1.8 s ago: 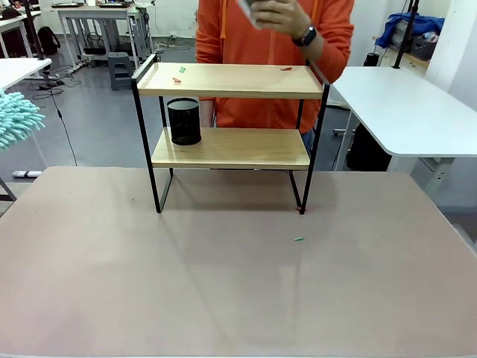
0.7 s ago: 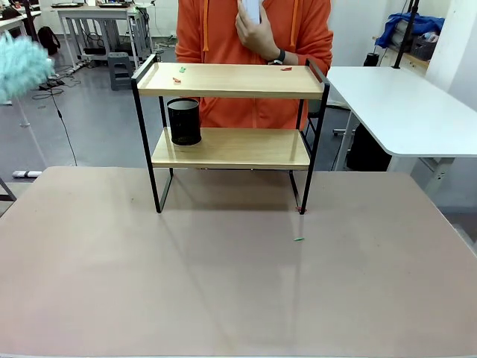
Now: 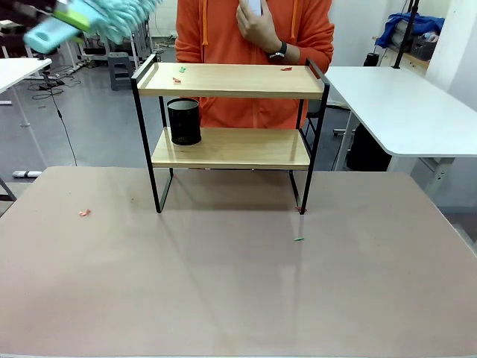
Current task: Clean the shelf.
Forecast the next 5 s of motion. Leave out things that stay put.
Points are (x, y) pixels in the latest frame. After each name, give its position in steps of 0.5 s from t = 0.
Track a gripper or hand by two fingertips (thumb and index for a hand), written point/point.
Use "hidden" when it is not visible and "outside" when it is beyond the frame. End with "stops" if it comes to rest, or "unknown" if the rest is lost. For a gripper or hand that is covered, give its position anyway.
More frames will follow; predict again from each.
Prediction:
turquoise microfiber duster: (101, 13) (126, 29) (153, 51) (174, 61) (194, 66) (252, 70) (274, 77) (217, 95) (160, 102) (105, 106) (50, 110)
white digital clock: (254, 2) (269, 1) (281, 1) (285, 1) (288, 1) (290, 1) (290, 1) (290, 1) (288, 1) (279, 1) (268, 2)
green paper scrap: (182, 70) (182, 70) (182, 70) (199, 71) (221, 72) hidden hidden (372, 271) stops
small salmon paper scrap: (177, 80) (177, 80) (177, 80) (193, 82) (213, 84) hidden hidden (262, 226) stops
red paper scrap: (286, 69) (286, 69) (286, 69) (286, 69) (286, 69) hidden hidden (323, 248) stops
hand on the right: (263, 0)/(241, 0) (277, 0)/(256, 0) (289, 0)/(268, 0) (294, 0)/(272, 0) (297, 0)/(276, 0) (299, 0)/(277, 0) (299, 0)/(277, 0) (299, 0)/(277, 0) (297, 0)/(275, 0) (291, 0)/(267, 0) (284, 1)/(258, 1)
robot's left gripper: (96, 38)/(92, 45) (112, 51)/(108, 57) (158, 82)/(154, 86) (167, 92)/(162, 96) (194, 95)/(189, 99) (260, 98)/(255, 103) (267, 105)/(262, 109) (186, 110)/(181, 115) (98, 131)/(95, 136) outside outside

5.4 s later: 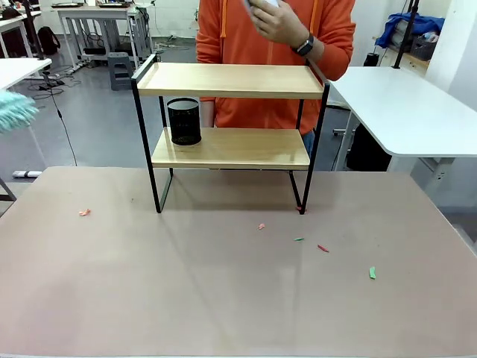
turquoise microfiber duster: (6, 113) (5, 111) (7, 107) (17, 103) (26, 99) (35, 95) (45, 90) (54, 86) (75, 120) (112, 213) (93, 148)
white digital clock: (259, 3) (243, 38) (233, 60) stops
hand on the right: (278, 1)/(250, 1) (262, 25)/(242, 26) (256, 49)/(242, 51) (267, 70)/(256, 73) (277, 90)/(269, 96) (288, 111)/(283, 119) (298, 132)/(296, 141) (309, 153)/(309, 164) (312, 159)/(314, 171) (303, 142)/(305, 155) (303, 140)/(306, 154)
robot's right gripper: outside outside outside outside outside outside outside outside (425, 66)/(428, 14) (346, 92)/(345, 32) (331, 102)/(329, 42)

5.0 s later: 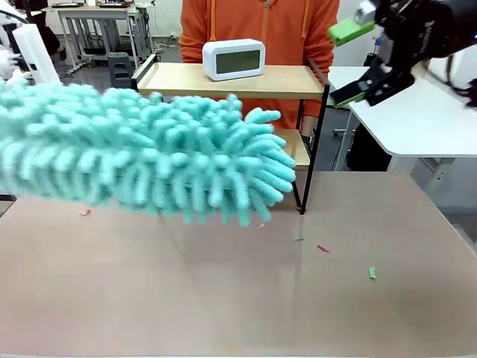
turquoise microfiber duster: (93, 148) (110, 162) (118, 169) (133, 168) (142, 164) (142, 161) (142, 160) (144, 161) (161, 149) (236, 92) (350, 43)
hand on the right: (303, 140)/(306, 154) outside outside outside outside outside outside outside outside (310, 163)/(312, 175) (310, 162)/(313, 174)
robot's left gripper: outside outside outside outside outside outside outside outside outside/(13, 140) outside outside
robot's right gripper: (331, 102)/(329, 42) (266, 128)/(264, 54) (253, 170)/(247, 99) (258, 188)/(252, 118) (260, 191)/(253, 122) (256, 187)/(254, 163) (254, 186)/(253, 171) (255, 185)/(253, 174) (264, 173)/(263, 161) (328, 126)/(331, 112) (451, 20)/(459, 4)

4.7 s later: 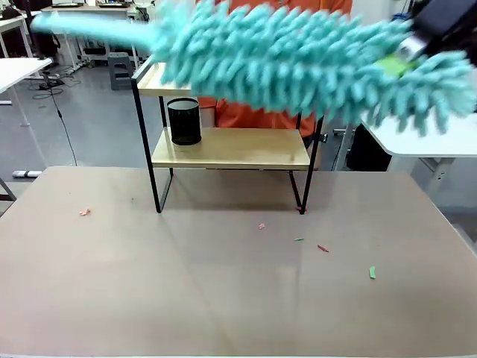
turquoise microfiber duster: (279, 60) (397, 32) (438, 81) (425, 108) (418, 111) (415, 110) (399, 107) (327, 65) (269, 34) (265, 41) (269, 33)
hand on the right: (310, 163)/(312, 175) (310, 161)/(313, 173) (316, 155)/(319, 162) (357, 110)/(352, 121) (376, 88)/(366, 101) (374, 87)/(364, 100) (363, 87)/(354, 100) (310, 83)/(303, 93) (268, 83)/(262, 90) (265, 93)/(259, 99) (269, 82)/(262, 89)
robot's left gripper: outside outside outside outside outside outside outside outside/(6, 104) (30, 78)/(55, 127) (21, 75)/(47, 125) (21, 75)/(47, 125)
robot's right gripper: (376, 86)/(382, 71) outside (457, 108)/(459, 100) (428, 128)/(428, 120) (431, 127)/(431, 119) (436, 146)/(441, 99) (430, 141)/(434, 100) (410, 146)/(415, 94) (382, 162)/(384, 112) (390, 156)/(394, 105) (389, 157)/(394, 105)

